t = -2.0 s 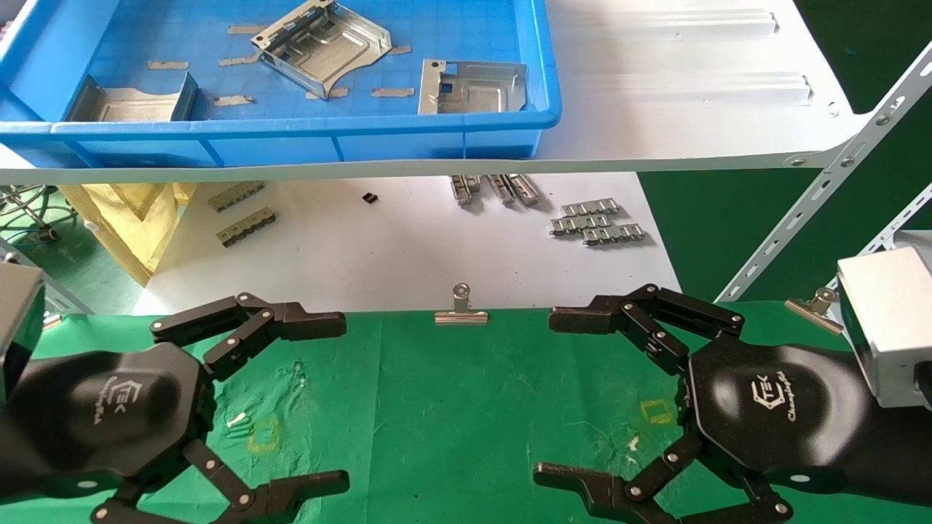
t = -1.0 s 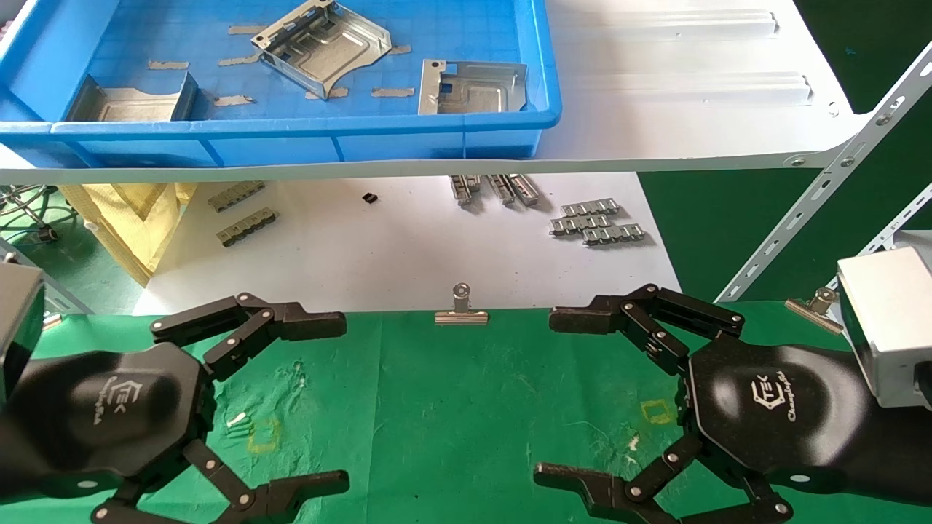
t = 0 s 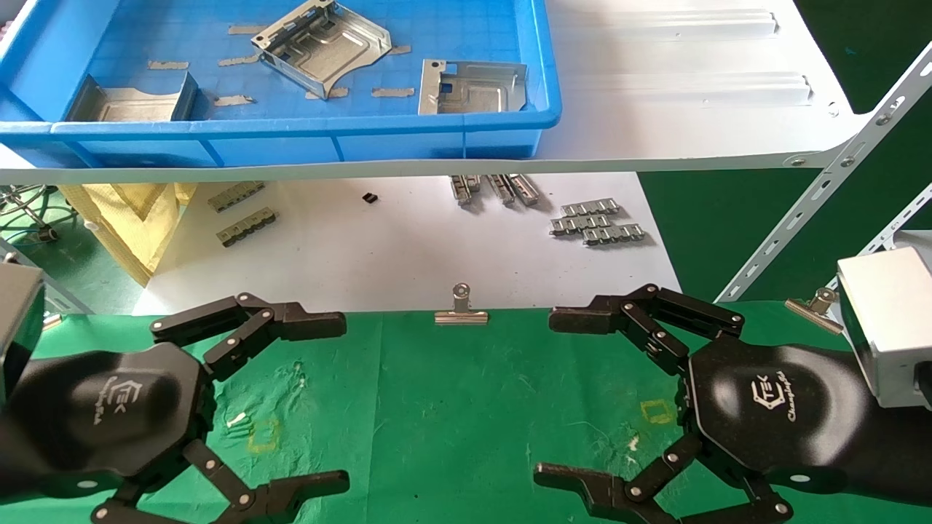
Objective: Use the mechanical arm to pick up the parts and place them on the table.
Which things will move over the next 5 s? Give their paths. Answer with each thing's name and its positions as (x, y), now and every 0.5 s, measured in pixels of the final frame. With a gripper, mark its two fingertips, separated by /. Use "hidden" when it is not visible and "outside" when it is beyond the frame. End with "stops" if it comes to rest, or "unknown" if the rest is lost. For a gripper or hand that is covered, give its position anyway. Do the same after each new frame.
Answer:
square silver metal bracket: (322, 47) (322, 47) (322, 47) (322, 47) (322, 47) (322, 47) (322, 47) (322, 47) (322, 47) (326, 40) (334, 23)
left gripper: (344, 323)/(347, 480) (344, 323)/(347, 480) (344, 323)/(347, 480) (344, 323)/(347, 480) (344, 323)/(347, 480) (356, 323)/(359, 488) (332, 138)/(363, 231) (299, 7)/(353, 45) (287, 17)/(334, 49) (299, 15)/(328, 32) (308, 9)/(328, 19)
right gripper: (550, 319)/(534, 473) (539, 336)/(527, 448) (528, 354)/(520, 422) (518, 370)/(514, 400) (517, 377)/(515, 392) (517, 378)/(515, 390) (517, 378)/(515, 390) (517, 377)/(515, 392) (520, 363)/(514, 407) (529, 342)/(517, 433) (538, 333)/(524, 450)

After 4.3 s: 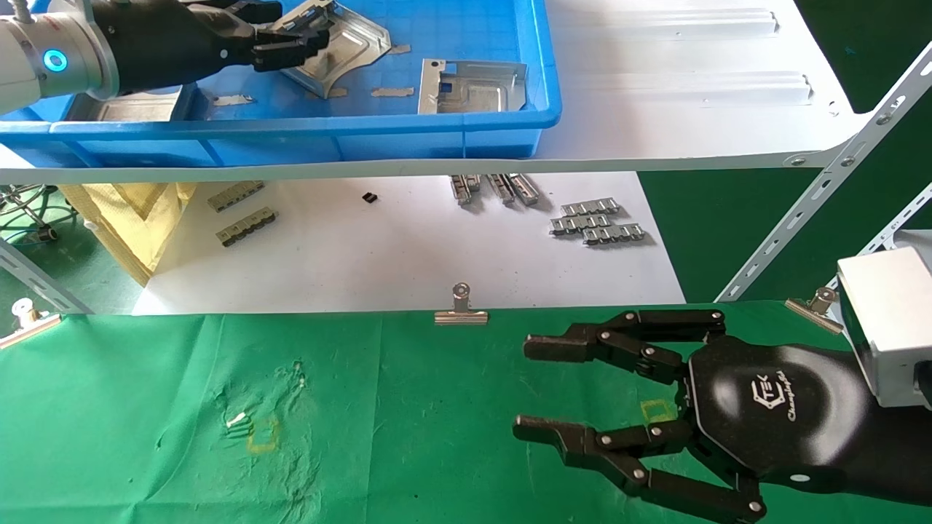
square silver metal bracket: (323, 47) (331, 30) (338, 13) (346, 11) (356, 67) (335, 197) (293, 378) (238, 442) (252, 440) (266, 431) (266, 431)
left gripper: (296, 17)/(328, 38) (304, 11)/(328, 24) (313, 5)/(329, 11) (324, 3)/(333, 6) (341, 20)/(350, 36) (340, 131)/(349, 154) (326, 306)/(336, 332) (272, 388)/(269, 408) (275, 384)/(272, 406) (279, 349)/(280, 388) (280, 295)/(293, 368)
right gripper: (526, 346)/(514, 426) (535, 337)/(521, 443) (543, 327)/(529, 460) (550, 319)/(534, 473) stops

